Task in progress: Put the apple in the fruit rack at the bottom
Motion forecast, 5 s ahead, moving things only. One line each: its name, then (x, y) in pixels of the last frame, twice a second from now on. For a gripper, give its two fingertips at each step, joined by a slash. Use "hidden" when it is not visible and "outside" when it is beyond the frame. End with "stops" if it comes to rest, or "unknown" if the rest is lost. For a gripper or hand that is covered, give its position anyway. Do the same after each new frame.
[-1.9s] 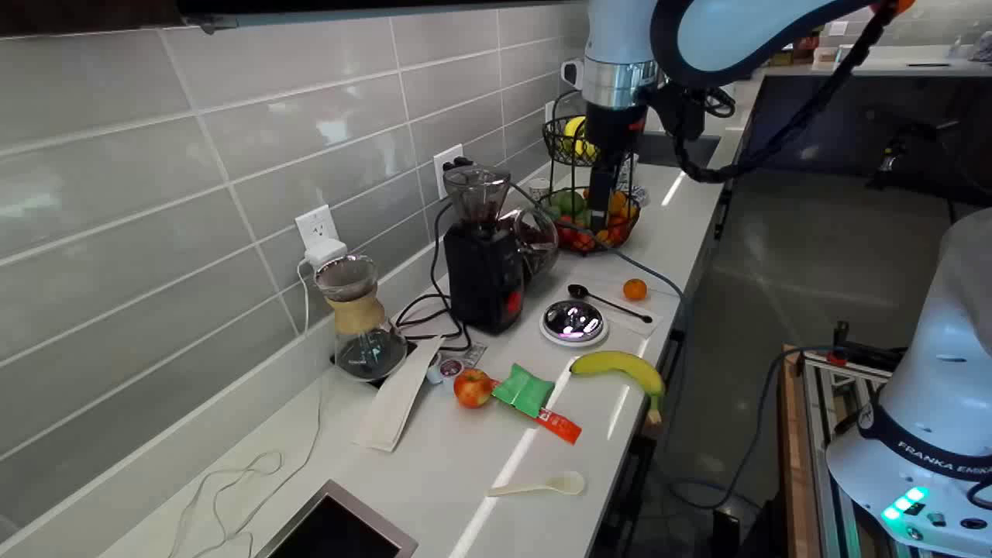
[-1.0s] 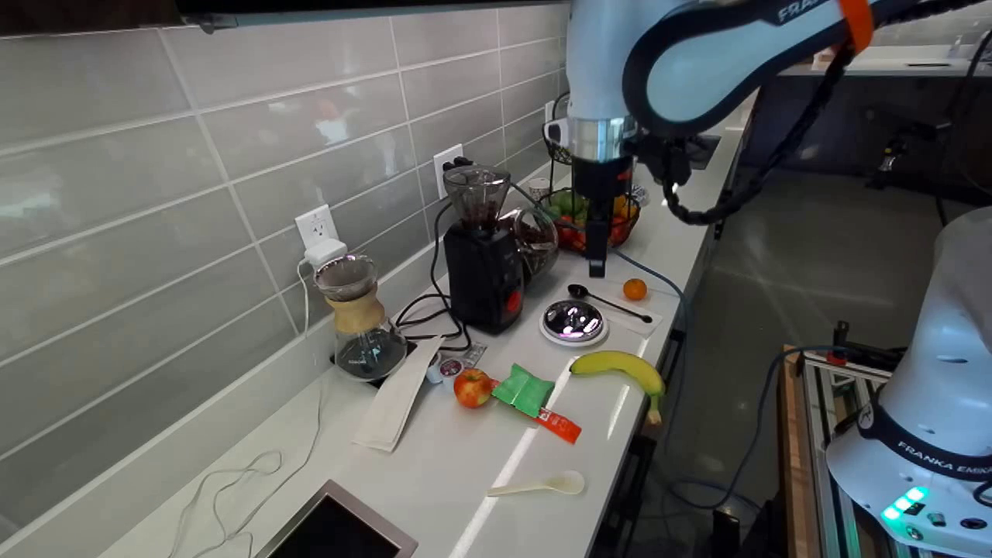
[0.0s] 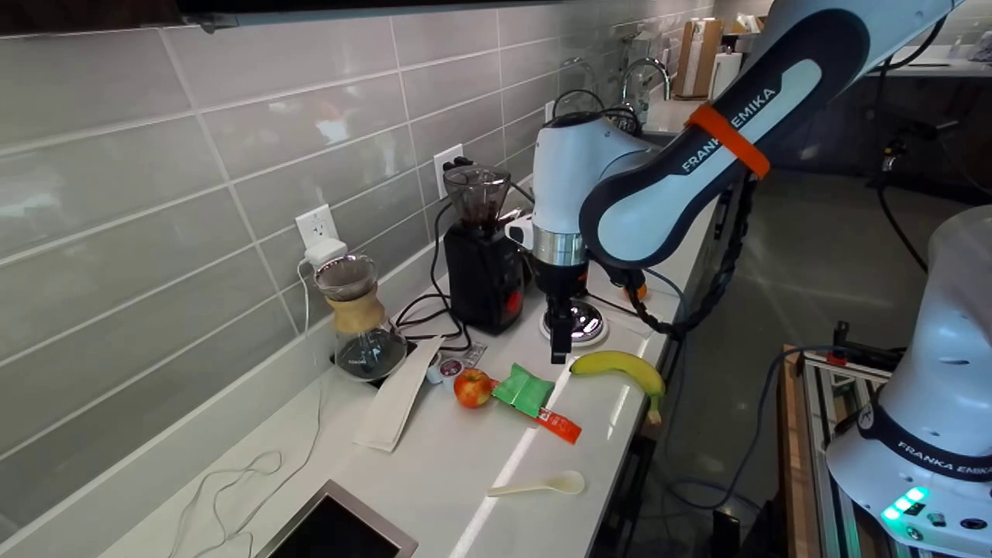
red-yellow apple: (473, 387) (473, 387) (473, 387) (473, 387) (471, 388) (468, 390) (467, 395) (479, 389) (510, 325) (548, 267) (570, 244)
gripper: (554, 325)/(558, 361) (526, 336)/(519, 370) (505, 363)/(493, 398) (497, 365)/(485, 399) (485, 372)/(475, 402) (481, 375)/(473, 399) (473, 379)/(466, 404) (490, 375)/(487, 400) (509, 317)/(503, 339) (566, 250)/(552, 269) (581, 242)/(565, 260)

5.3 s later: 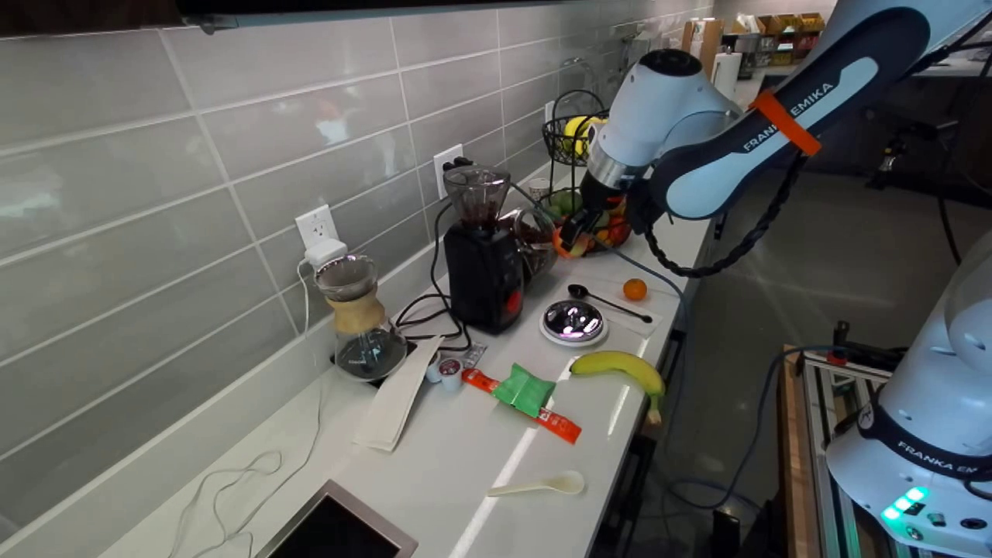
red-yellow apple: (572, 239) (604, 190) (627, 180) (623, 190) (605, 198) (597, 198) (592, 206) (587, 215) stops
gripper: (585, 231)/(567, 247) (617, 180)/(593, 191) (651, 174)/(623, 180) (633, 191)/(607, 191) (611, 203)/(587, 201) (609, 198)/(586, 197) (610, 206)/(587, 205) (612, 211)/(589, 211) (611, 212)/(589, 212) (616, 210)/(587, 209) (625, 201)/(593, 201)

